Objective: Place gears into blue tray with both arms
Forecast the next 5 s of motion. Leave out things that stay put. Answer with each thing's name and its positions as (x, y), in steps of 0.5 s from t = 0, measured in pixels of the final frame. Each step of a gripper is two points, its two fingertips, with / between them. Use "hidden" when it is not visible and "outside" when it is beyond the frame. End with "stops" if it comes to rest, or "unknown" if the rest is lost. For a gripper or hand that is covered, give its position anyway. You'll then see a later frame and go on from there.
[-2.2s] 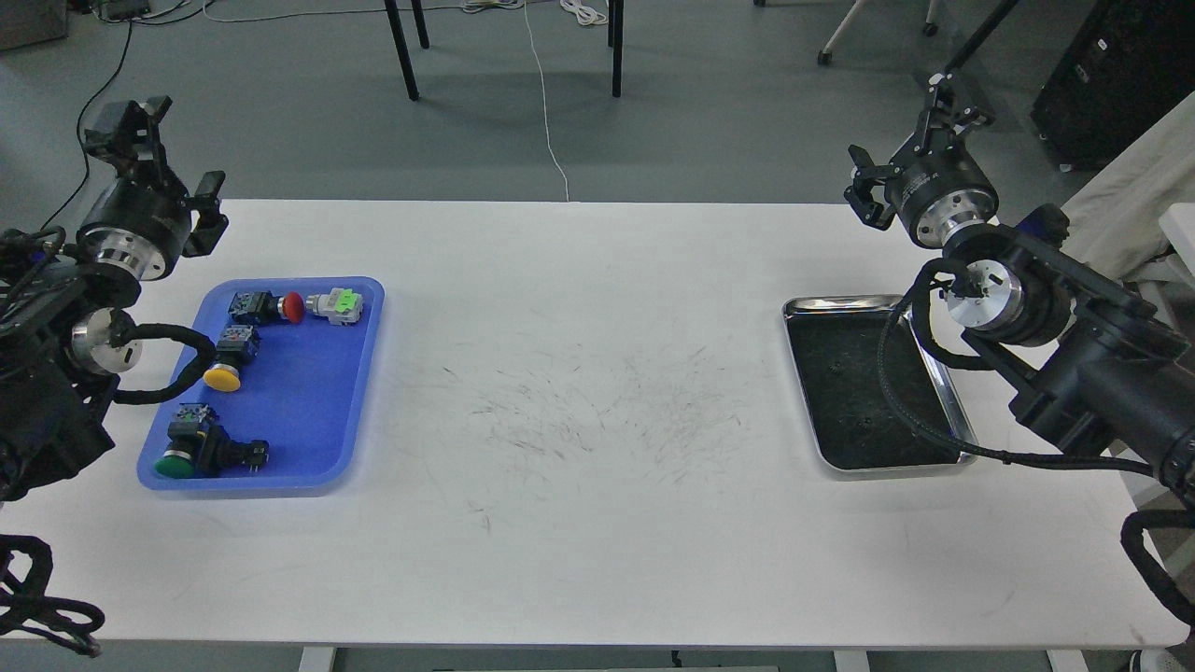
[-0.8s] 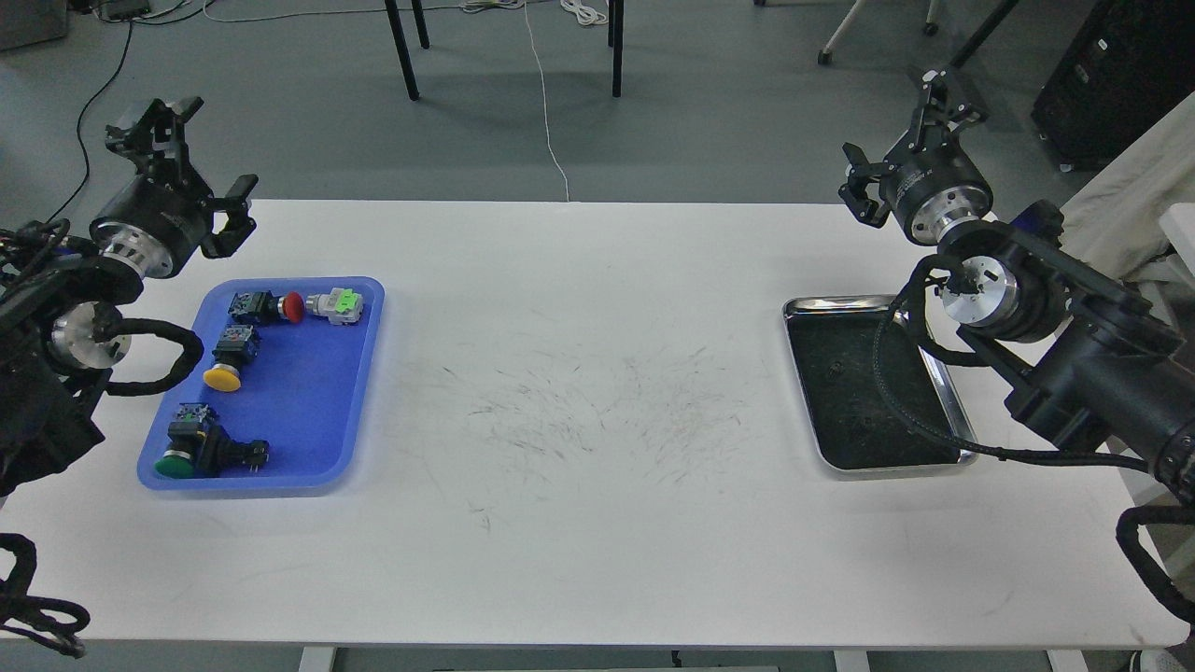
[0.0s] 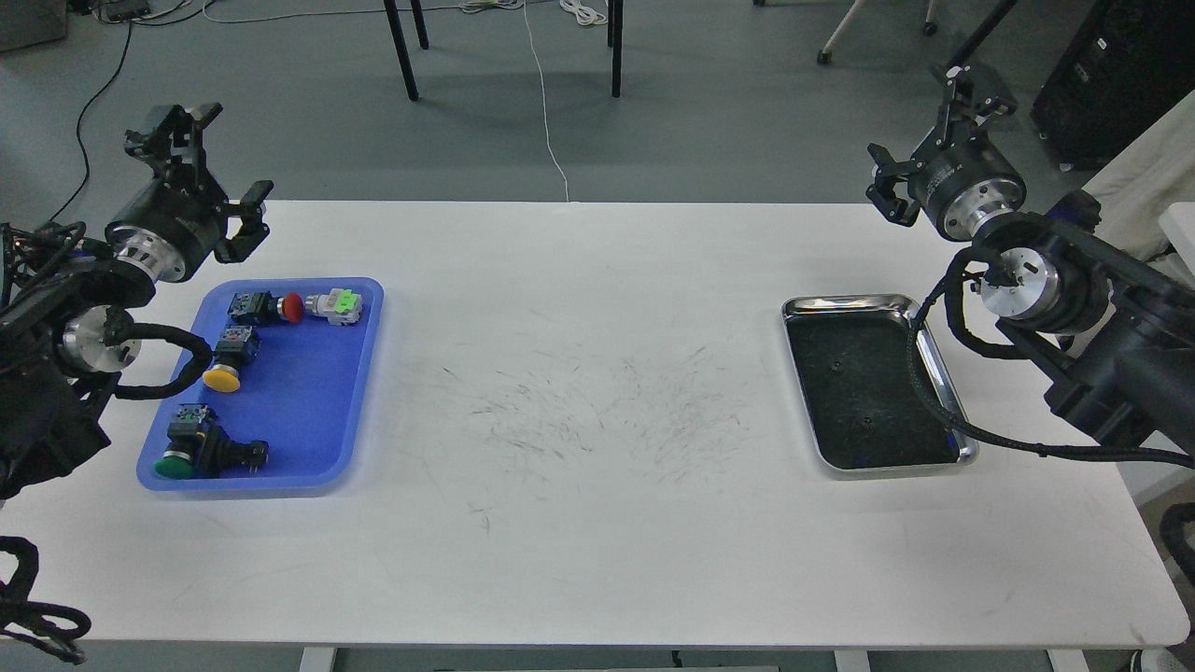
robot's left gripper: (217, 111)/(267, 181) (213, 110)/(264, 180) (209, 106)/(260, 176) (220, 100)/(271, 171) (284, 93)/(326, 167) (273, 86)/(316, 160) (256, 72)/(306, 147) (244, 74)/(296, 149) stops
robot's right gripper: (939, 70)/(881, 143) (936, 74)/(881, 148) (937, 66)/(889, 144) (934, 76)/(888, 154) (938, 79)/(894, 157) (920, 111)/(914, 192) (909, 116)/(938, 185) (843, 206)/(910, 226) (797, 288)/(861, 273) (797, 340)/(853, 318) (828, 371)/(883, 348)

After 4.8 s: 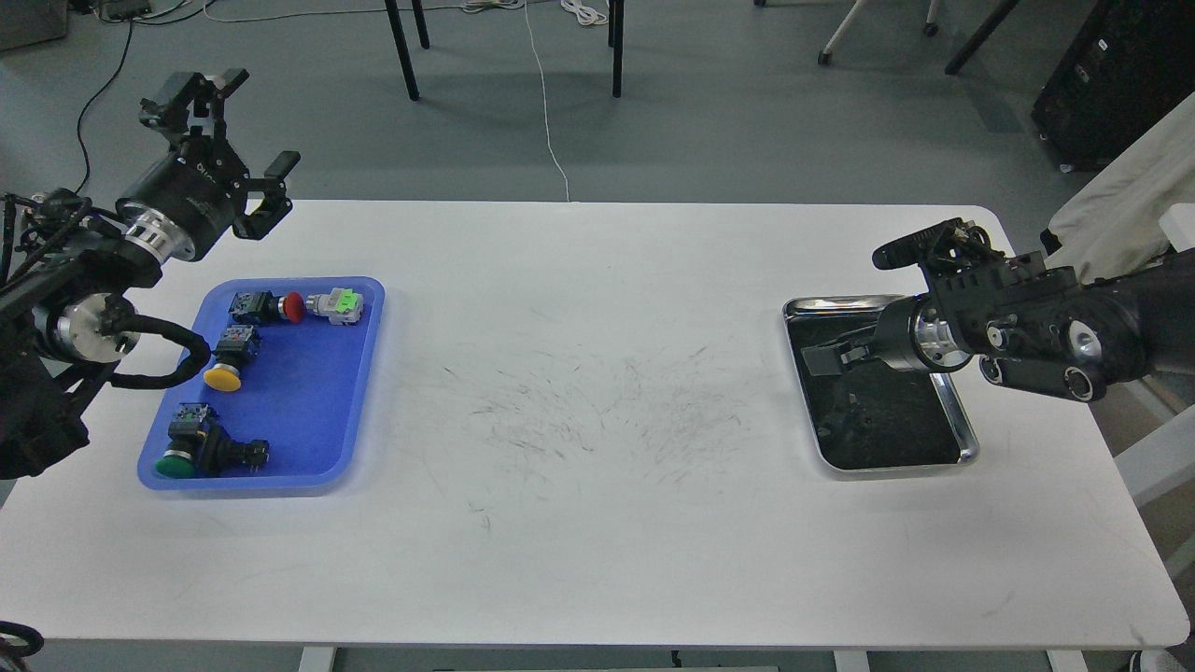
small black gear: (822, 375) (822, 375) (822, 375) (822, 375) (822, 375) (822, 375) (820, 373) (781, 236) (590, 154) (492, 251) (504, 348)
robot's left gripper: (243, 77)/(294, 151) (245, 78)/(296, 152) (243, 79)/(294, 153) (240, 81)/(291, 155) (235, 81)/(287, 155) (236, 84)/(287, 158) (234, 86)/(285, 159) (224, 83)/(276, 157) (157, 67)/(216, 144) (92, 44)/(155, 127) (59, 31)/(126, 117)
robot's right gripper: (812, 360)/(868, 338) (841, 379)/(894, 358) (835, 371)/(878, 353) (812, 374)/(851, 356) (813, 381)/(844, 367) (825, 373)/(840, 366) (831, 373)/(832, 372) (804, 246)/(805, 245) (577, 130)/(578, 130) (491, 268)/(491, 268) (509, 351)/(510, 350)

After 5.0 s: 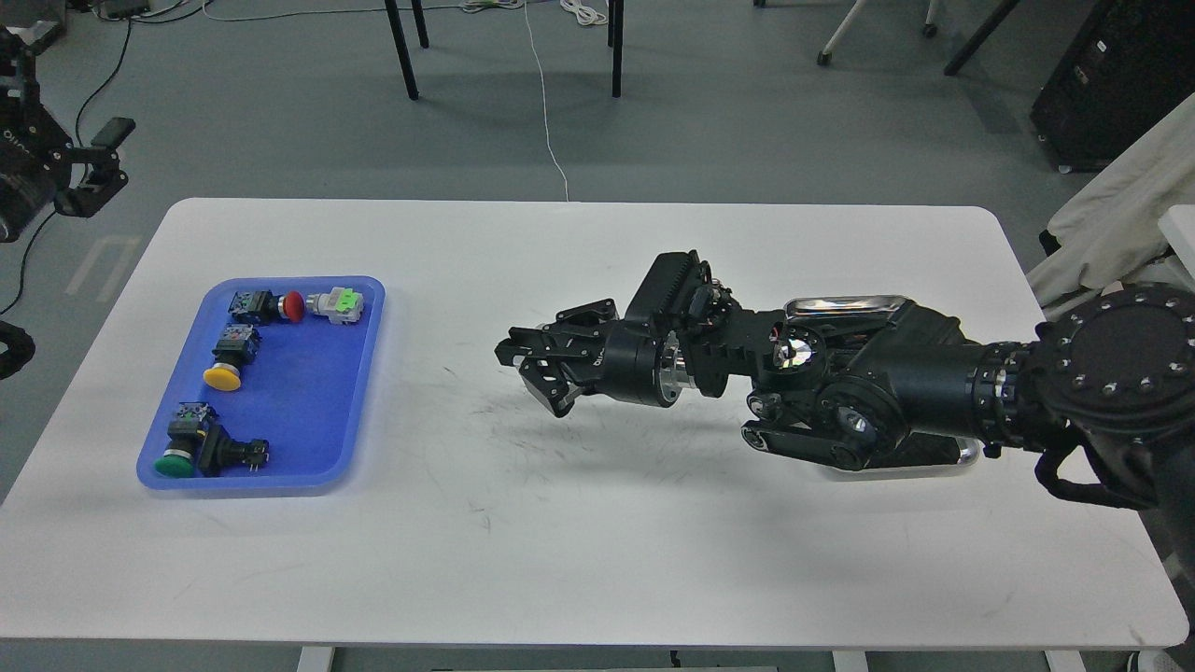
small black gear: (504, 351) (504, 390) (513, 425) (524, 435) (522, 445) (517, 435) stops
robot's left gripper: (58, 31)/(126, 117) (31, 18)/(102, 108) (14, 12)/(87, 103) (12, 12)/(85, 103) outside/(65, 97) outside/(65, 112) outside/(66, 96) (8, 26)/(80, 114) (165, 148)/(206, 225) (267, 177)/(257, 244) (329, 159)/(310, 216)
robot's right gripper: (510, 352)/(510, 351) (509, 394)/(510, 394) (516, 423)/(516, 422) (532, 438)/(532, 436) (523, 461)/(542, 423) (490, 353)/(532, 312) (509, 75)/(563, 101) outside/(755, 39) (900, 53)/(872, 131) (920, 104)/(887, 179) (923, 124)/(892, 198)

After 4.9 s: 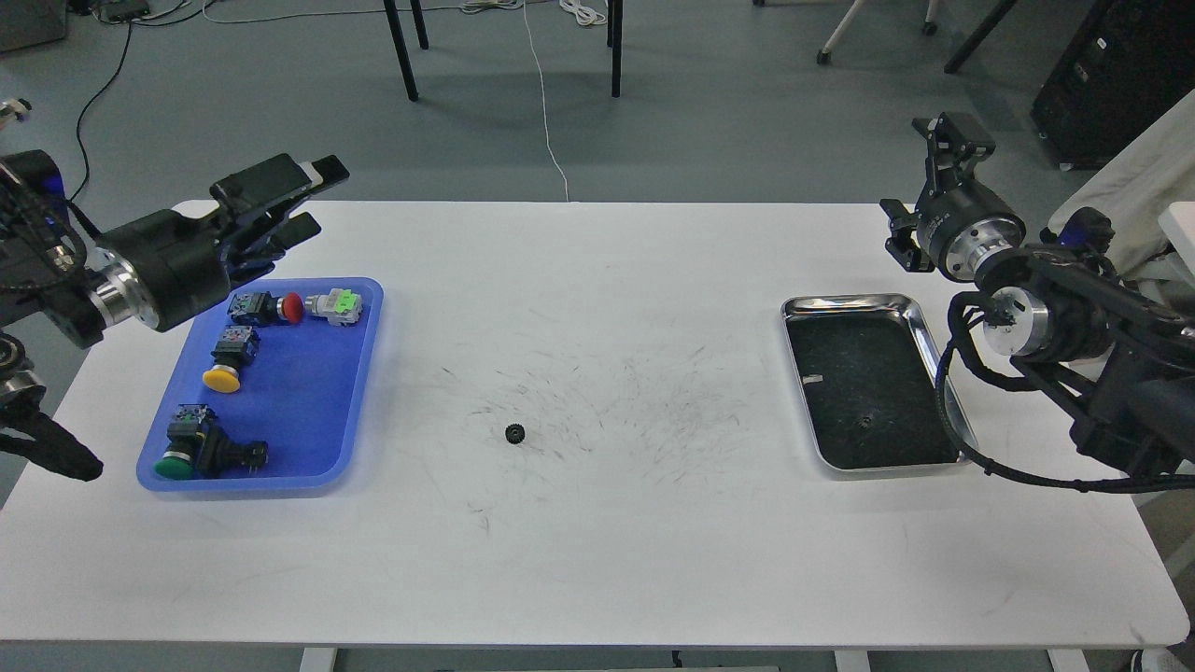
robot's left gripper: (344, 169)/(321, 222) (230, 129)/(255, 204) (65, 112)/(141, 177) (150, 108)/(209, 177) (344, 99)/(336, 172) (434, 155)/(377, 183) (486, 258)/(424, 247) (517, 316)/(460, 301) (536, 428)/(498, 390) (548, 445)/(514, 404) (553, 449)/(527, 416)
robot's right gripper: (923, 123)/(891, 196) (926, 126)/(894, 199) (923, 134)/(893, 207) (921, 141)/(892, 212) (920, 144)/(890, 215) (922, 146)/(894, 217) (921, 144)/(893, 215) (922, 139)/(894, 212) (960, 121)/(924, 194) (1013, 125)/(961, 194) (1015, 131)/(964, 199)

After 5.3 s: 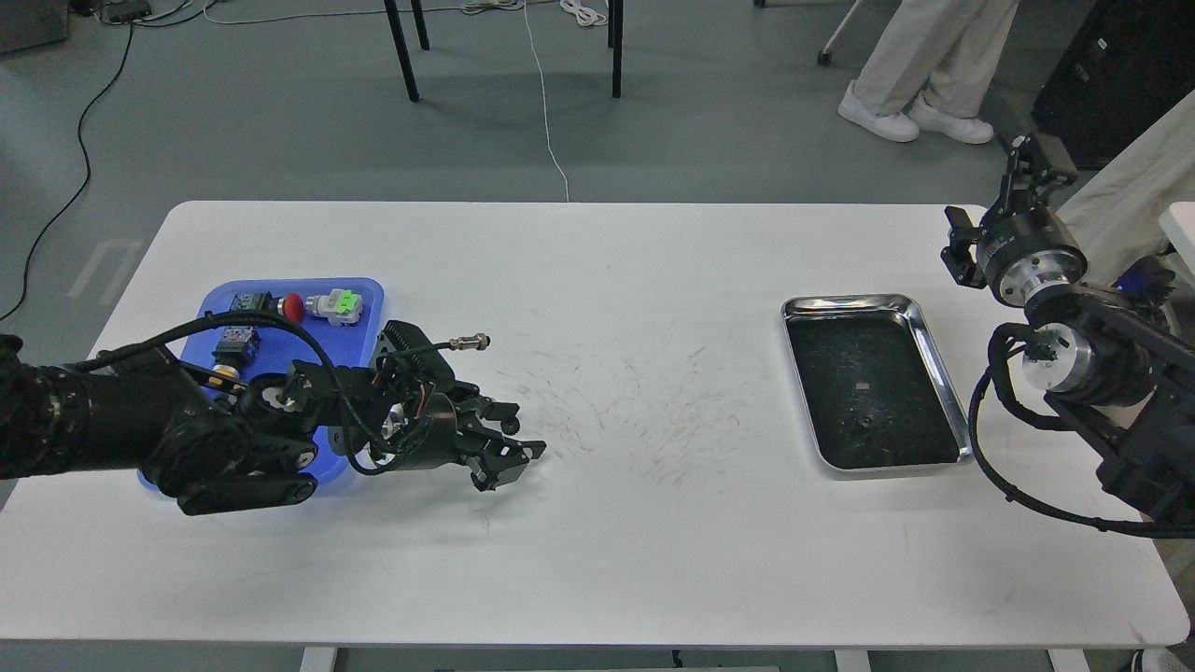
small black gear: (515, 433) hidden hidden (515, 433) (518, 436) (464, 405) (386, 360) (308, 327) (302, 343) stops
robot's left gripper: (542, 453)/(516, 421) (537, 440)/(512, 407) (525, 424)/(500, 392) (527, 441)/(512, 417) (530, 445)/(521, 430) (517, 449)/(510, 437) (427, 318)/(419, 308) (321, 333)/(310, 325) (303, 349)/(292, 343) stops

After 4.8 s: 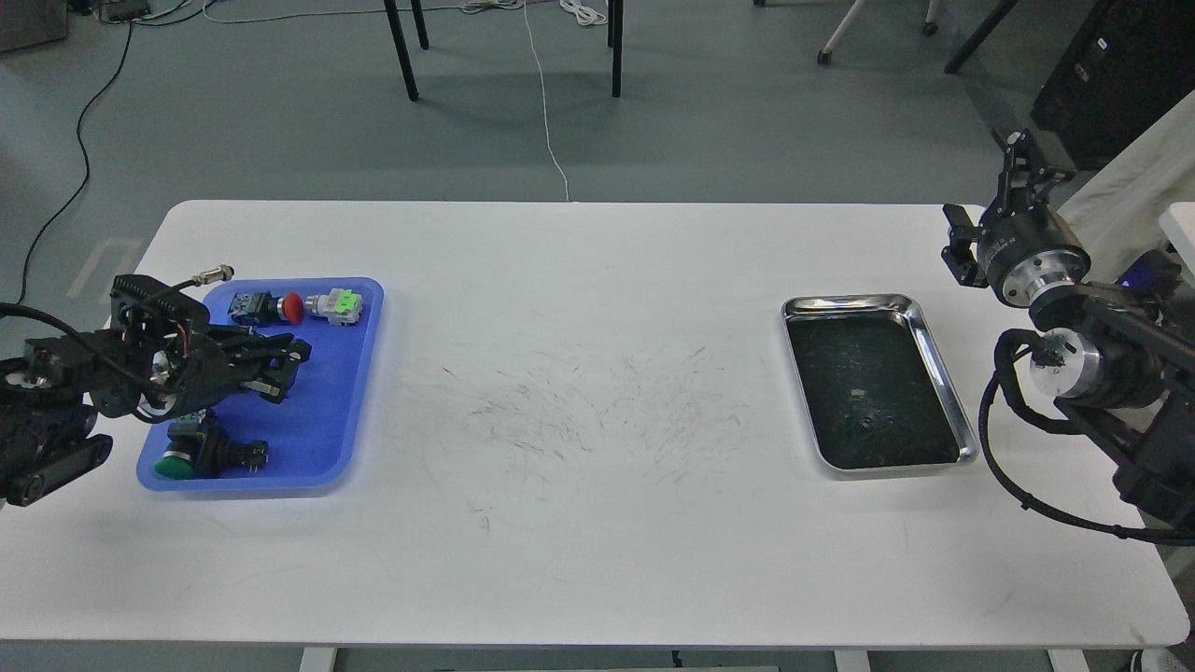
robot's left gripper: (308, 350)/(296, 343) (302, 351)/(282, 342) (267, 263)/(236, 261) outside/(168, 35) outside/(130, 2) outside/(131, 31) outside/(138, 33) outside/(129, 35) outside/(129, 37) outside/(129, 48) outside/(127, 48)
robot's right gripper: (1003, 133)/(956, 202) (1003, 134)/(956, 203) (1009, 124)/(962, 195) (1018, 96)/(986, 175) (892, 113)/(930, 178) (797, 243)/(872, 237) (853, 354)/(919, 332) (852, 416)/(894, 388) (852, 424)/(891, 394) (859, 434)/(894, 407) (860, 433)/(879, 417)

